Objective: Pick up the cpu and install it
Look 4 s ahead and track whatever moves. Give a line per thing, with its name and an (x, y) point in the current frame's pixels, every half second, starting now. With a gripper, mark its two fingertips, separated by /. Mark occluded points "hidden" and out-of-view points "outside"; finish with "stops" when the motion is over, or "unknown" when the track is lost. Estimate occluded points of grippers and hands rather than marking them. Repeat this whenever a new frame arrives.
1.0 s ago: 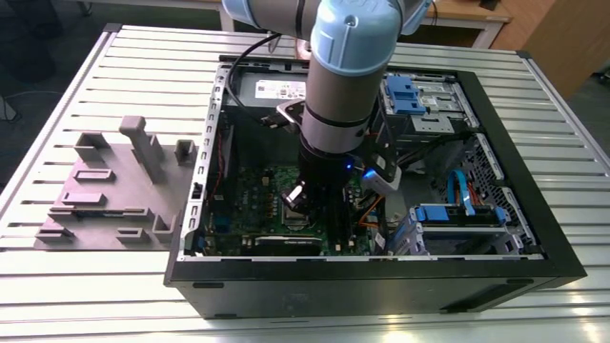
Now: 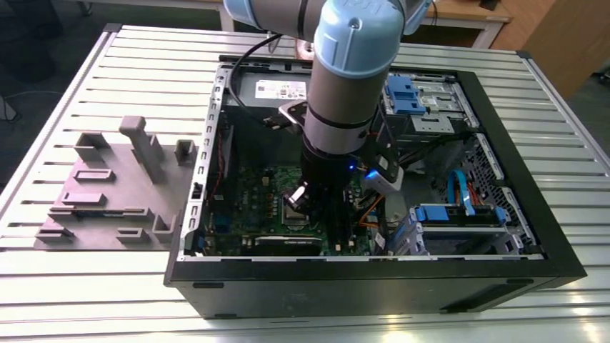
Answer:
gripper: (320, 221)/(320, 221) (319, 218)/(319, 218) (320, 214)/(320, 215) (321, 210)/(320, 210) (321, 208)/(321, 208) (315, 208)/(315, 208) (306, 208)/(306, 209) (307, 204)/(307, 204) (308, 196)/(308, 196)

